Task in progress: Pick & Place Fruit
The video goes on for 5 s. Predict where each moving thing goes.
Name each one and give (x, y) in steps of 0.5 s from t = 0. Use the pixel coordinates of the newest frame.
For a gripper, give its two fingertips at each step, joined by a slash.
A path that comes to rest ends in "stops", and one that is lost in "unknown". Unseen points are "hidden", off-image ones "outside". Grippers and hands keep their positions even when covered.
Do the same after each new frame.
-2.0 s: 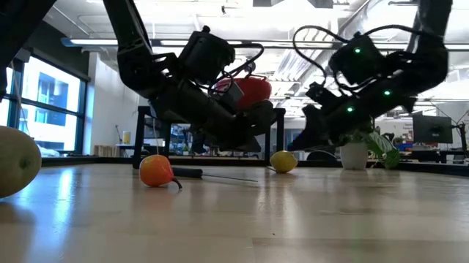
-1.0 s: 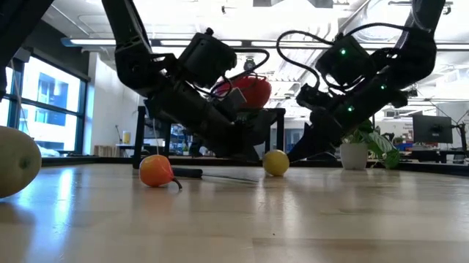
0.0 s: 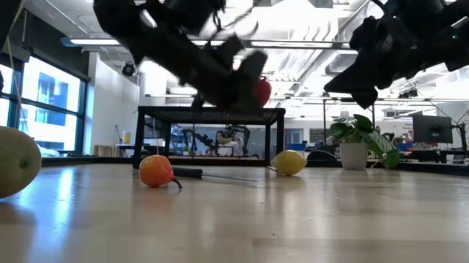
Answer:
yellow lemon: (288, 163) (288, 162) (280, 161) (280, 161) (281, 161) (280, 161) (280, 161) (280, 161) (285, 161) (319, 163) (361, 164)
robot's left gripper: (260, 111)/(260, 111) (249, 52)/(249, 52) (218, 69)/(218, 69) (204, 73)/(204, 73) (199, 58)/(199, 58) (202, 67)/(202, 67) (203, 71)/(203, 71) stops
robot's right gripper: (323, 88)/(323, 88) (322, 82)/(322, 82) (314, 52)/(314, 52) (278, 79)/(278, 79) (291, 115)/(291, 115) (285, 137)/(285, 137) (276, 133)/(276, 133) (275, 140)/(275, 140) (273, 149)/(273, 149) (276, 151)/(276, 151) (320, 124)/(320, 124)

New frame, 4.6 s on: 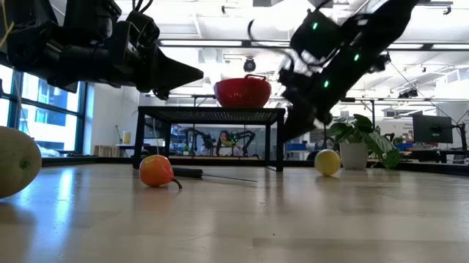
yellow lemon: (328, 163) (369, 164) (385, 164) (363, 164) (341, 164) (324, 164) (309, 164) (301, 164) (306, 164) (316, 164) (326, 164)
robot's left gripper: (203, 72)/(203, 72) (203, 72)/(203, 72) (203, 73)/(203, 73) (202, 77)/(202, 77) (203, 76)/(203, 76) (203, 80)/(203, 80) (203, 82)/(203, 82) (203, 82)/(203, 82) (202, 88)/(202, 88) stops
robot's right gripper: (277, 143)/(277, 143) (346, 131)/(346, 131) (412, 165)/(413, 165) (407, 159)/(407, 159) (344, 122)/(344, 122) (333, 119)/(333, 119) (331, 119)/(332, 119) (301, 95)/(301, 95) (302, 100)/(303, 100) (277, 57)/(277, 57) (320, 98)/(320, 98)

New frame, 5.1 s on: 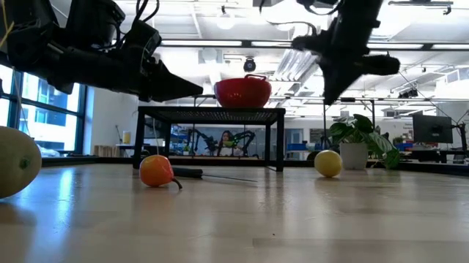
yellow lemon: (328, 164) (331, 164) (332, 164) (334, 164) (338, 164) (341, 164) (345, 164) (344, 164) (343, 164) (337, 148) (288, 79)
robot's right gripper: (326, 107)/(326, 107) (328, 143)/(344, 142) (316, 145)/(343, 145) (319, 169)/(345, 166) (323, 172)/(343, 169) (324, 174)/(348, 170) (331, 174)/(353, 170) (332, 174)/(352, 171) (331, 174)/(351, 170) (324, 159)/(344, 158) (273, 80)/(288, 93)

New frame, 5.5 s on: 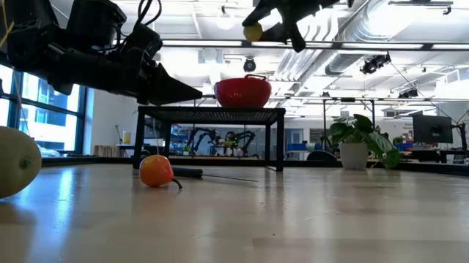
yellow lemon: (253, 31) (254, 45) hidden hidden hidden hidden hidden hidden hidden hidden hidden
robot's right gripper: (243, 25)/(252, 40) (244, 57)/(254, 65) (245, 70)/(251, 73) (254, 27)/(258, 31) (251, 31)/(255, 35) (251, 31)/(255, 35) (251, 31)/(255, 35) (251, 29)/(255, 33) (249, 26)/(253, 30) (266, 19)/(269, 24) (312, 0)/(312, 8)

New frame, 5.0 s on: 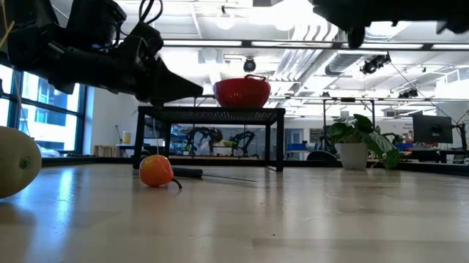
robot's left gripper: (202, 89)/(202, 89) (222, 101)/(222, 101) (207, 69)/(207, 69) (138, 32)/(138, 32) (134, 15)/(134, 15) (145, 18)/(145, 18) (191, 55)/(191, 55) (205, 81)/(205, 81) (202, 105)/(187, 102) (194, 115)/(174, 108) (179, 137)/(154, 134)
robot's right gripper: (312, 0)/(312, 8) (327, 8)/(326, 17) (327, 11)/(325, 20) (323, 21)/(322, 29) (321, 34)/(321, 40) (320, 36)/(320, 43) (321, 36)/(320, 43) (320, 38)/(320, 44) (320, 44)/(320, 50) (320, 49)/(321, 55) (321, 54)/(321, 59)

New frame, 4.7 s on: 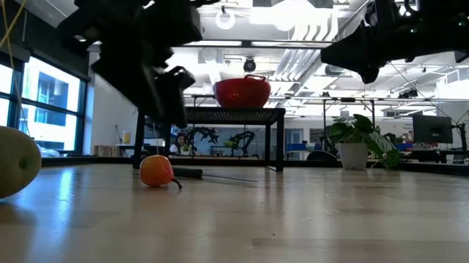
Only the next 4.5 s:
orange-red pear: (157, 171) (157, 171) (157, 171) (157, 171) (157, 171) (157, 171) (158, 171) (174, 152) (215, 100) (247, 41)
robot's left gripper: (186, 123)/(163, 117) (175, 154)/(150, 153) (174, 170)/(146, 170) (173, 171)/(146, 171) (170, 175)/(142, 176) (174, 173)/(146, 174) (170, 173)/(152, 174) (176, 168)/(161, 167) (229, 101)/(223, 100) (248, 44)/(249, 40)
robot's right gripper: (321, 53)/(321, 58) (321, 54)/(321, 60) (321, 57)/(321, 62) (321, 57)/(321, 62) (321, 57)/(321, 62) (321, 58)/(321, 63) (321, 58)/(321, 63) (321, 58)/(321, 63) (321, 58)/(321, 63) (322, 62)/(322, 67)

